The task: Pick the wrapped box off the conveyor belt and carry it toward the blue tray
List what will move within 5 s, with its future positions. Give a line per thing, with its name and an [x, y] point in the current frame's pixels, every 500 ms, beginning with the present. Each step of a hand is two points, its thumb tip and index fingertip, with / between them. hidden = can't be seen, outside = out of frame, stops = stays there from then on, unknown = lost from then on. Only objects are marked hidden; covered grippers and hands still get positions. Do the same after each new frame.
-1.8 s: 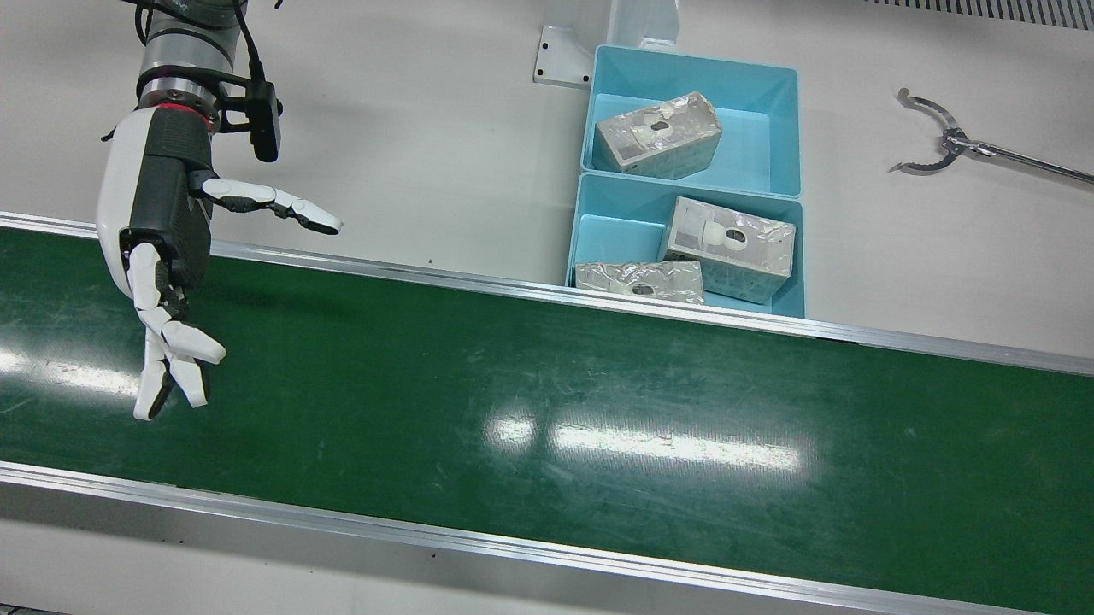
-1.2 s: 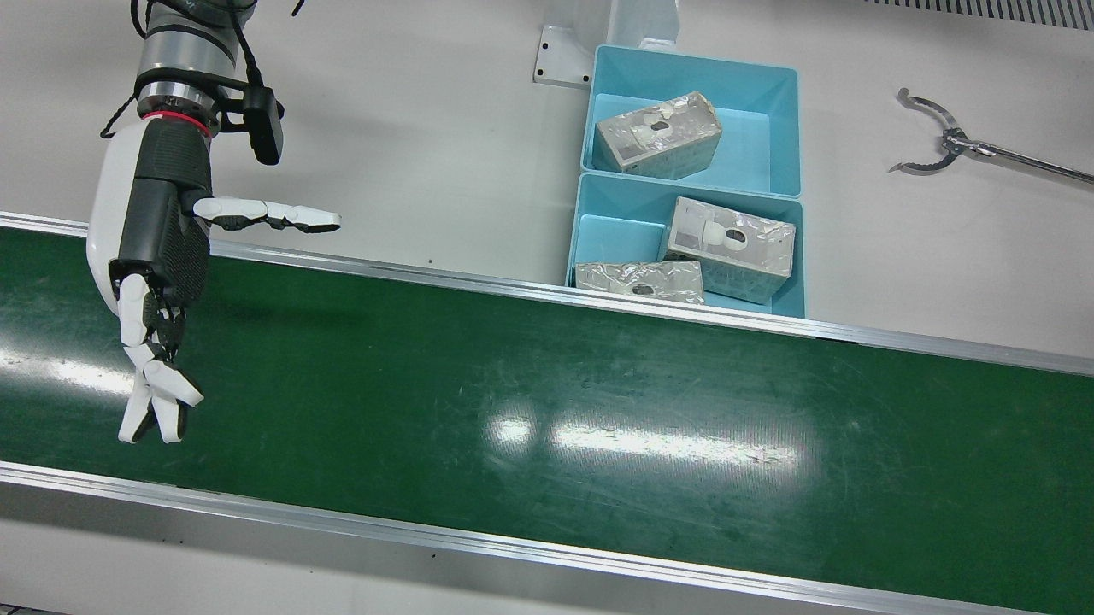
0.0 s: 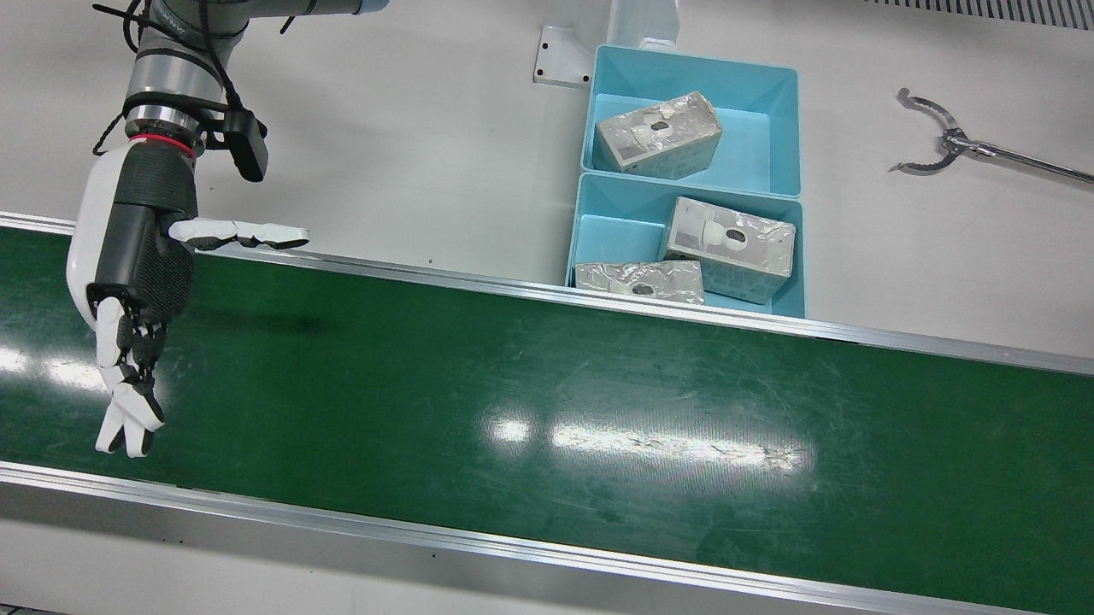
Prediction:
large wrapped white box: hidden hidden hidden [1088, 489] [1082, 483] [1058, 473] [1020, 463] [975, 455] [926, 447] [871, 439] [813, 431]
five-fingered robot hand: [306, 237]/[161, 425] [305, 241]/[163, 427] [305, 245]/[165, 428] [305, 245]/[166, 428] [307, 240]/[167, 427] [308, 237]/[167, 427] [298, 246]/[171, 426] [256, 282]/[186, 422] [257, 275]/[182, 424] [299, 230]/[159, 431] [299, 234]/[160, 431]

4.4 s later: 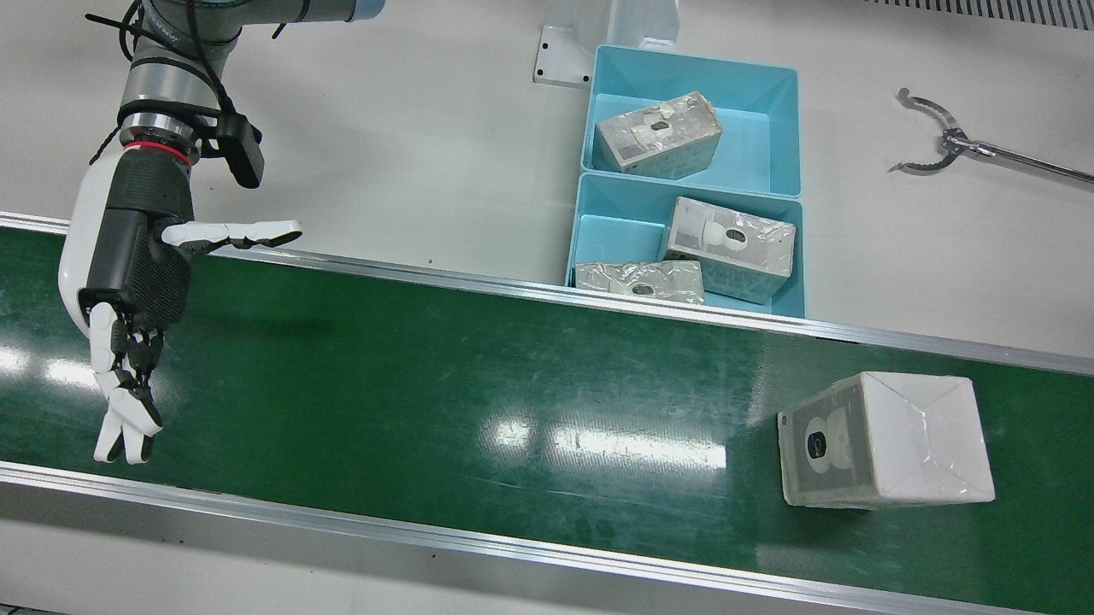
large wrapped white box: [885, 441] [828, 433] [770, 425] [712, 417] [655, 409] [598, 401] [539, 393] [474, 384] [418, 376] [362, 369] [305, 361]
five-fingered robot hand: [299, 229]/[159, 430] [299, 233]/[160, 431] [299, 236]/[160, 432] [299, 240]/[161, 433] [301, 244]/[161, 438] [302, 248]/[162, 444] [303, 251]/[163, 447] [303, 253]/[165, 446] [305, 257]/[173, 447] [307, 262]/[180, 449] [309, 269]/[185, 452]

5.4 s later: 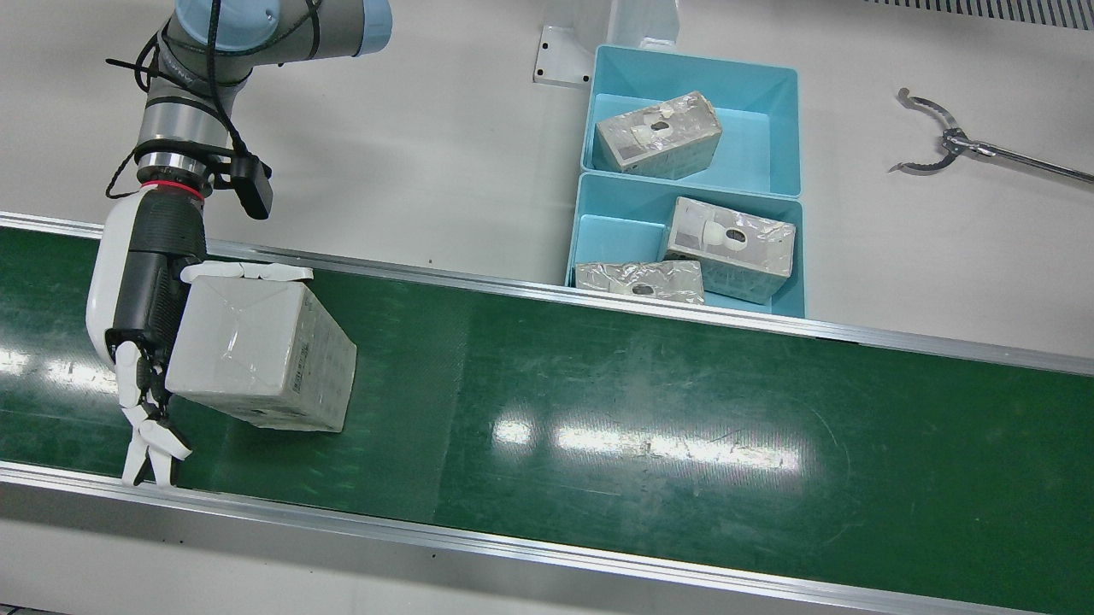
large wrapped white box: [263, 355] [277, 320] [290, 284] [329, 246] [460, 196] [548, 170] [610, 158] [672, 146] [701, 151] [711, 165] [722, 179]
five-fingered robot hand: [311, 273]/[188, 454] [330, 238]/[218, 405] [348, 203]/[248, 356] [385, 166]/[305, 305] [492, 122]/[460, 245] [565, 109]/[564, 220] [619, 113]/[639, 216] [673, 118]/[713, 213] [677, 117]/[711, 212] [653, 113]/[665, 212] [629, 108]/[619, 212]

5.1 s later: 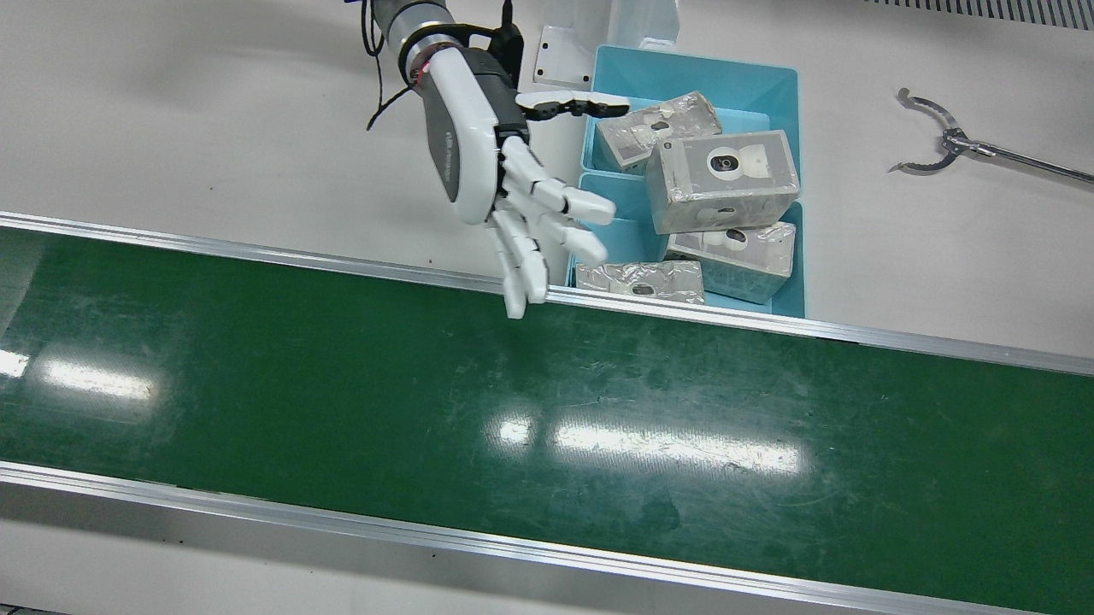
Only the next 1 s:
metal reacher grabber tool: [988, 149] [1015, 167] [928, 189]
five-fingered robot hand: [626, 108]/[612, 212] [408, 123]/[294, 286] [355, 193]/[234, 345]

